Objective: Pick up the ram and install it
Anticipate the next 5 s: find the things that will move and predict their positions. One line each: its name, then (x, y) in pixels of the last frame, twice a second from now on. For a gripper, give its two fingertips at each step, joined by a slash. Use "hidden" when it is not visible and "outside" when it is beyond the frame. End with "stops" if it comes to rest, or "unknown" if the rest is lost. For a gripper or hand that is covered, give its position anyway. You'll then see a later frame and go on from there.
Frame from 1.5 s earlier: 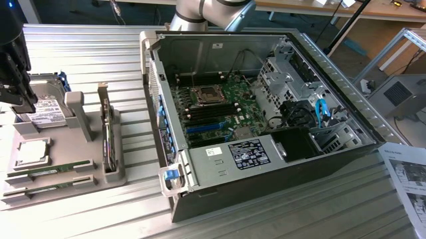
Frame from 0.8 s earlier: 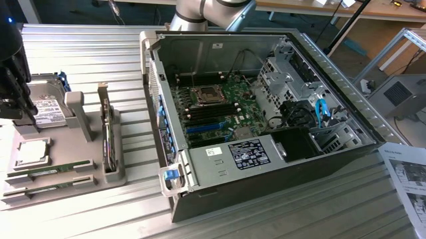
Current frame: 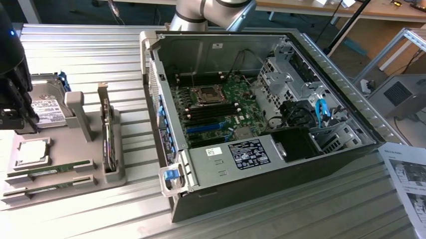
gripper: (34, 128)/(32, 136) (34, 130)/(33, 138) (35, 131)/(33, 139) (37, 134)/(35, 142) (38, 137)/(37, 145) (40, 140)/(39, 148) (42, 143)/(41, 151) (43, 145)/(42, 153) (43, 145)/(42, 153) (43, 148)/(42, 156) (43, 150)/(42, 158)

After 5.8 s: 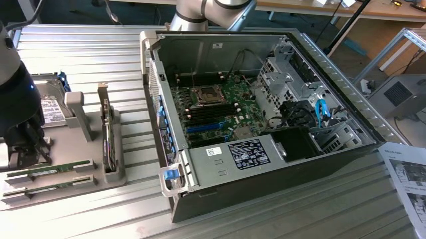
gripper: (46, 158)/(45, 166) (48, 164)/(47, 172) (51, 170)/(50, 178) (52, 174)/(51, 182) (53, 176)/(52, 184) (53, 176)/(52, 184) (54, 177)/(54, 185) (55, 179)/(55, 187) stops

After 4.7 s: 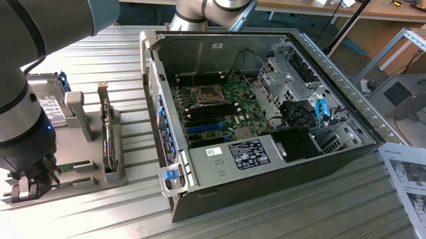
gripper: (57, 180)/(56, 188) (57, 181)/(57, 188) (59, 182)/(58, 190) (61, 183)/(60, 191) (62, 184)/(62, 192) stops

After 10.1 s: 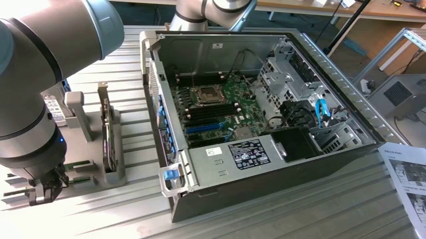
green RAM stick: (49, 187) (49, 187) (48, 186) (46, 185) (44, 182) (42, 180) (40, 177) (38, 174) (36, 172) (34, 169) (31, 165)
gripper: (65, 188)/(65, 189) (65, 188)/(65, 189) (64, 187)/(64, 188) (62, 185)/(62, 186) (60, 183)/(60, 183) (58, 180)/(58, 181) (55, 176)/(55, 177) (52, 173)/(52, 174) (49, 170)/(49, 171) (47, 168)/(47, 169) (44, 164)/(43, 165)

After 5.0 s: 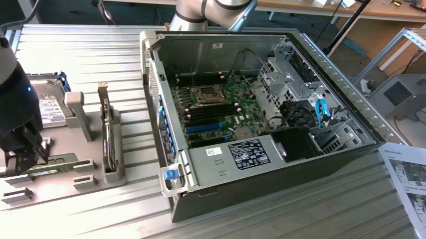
green RAM stick: (31, 165) (29, 162) (27, 158) (23, 153) (20, 148) (17, 144) (14, 141) (13, 138) (11, 136) stops
gripper: (44, 164)/(43, 165) (40, 160)/(40, 161) (36, 156)/(36, 157) (33, 152)/(33, 153) (29, 148)/(29, 149) (26, 144)/(25, 145) (22, 140)/(22, 141) (19, 136)/(19, 138) (16, 133)/(16, 134) stops

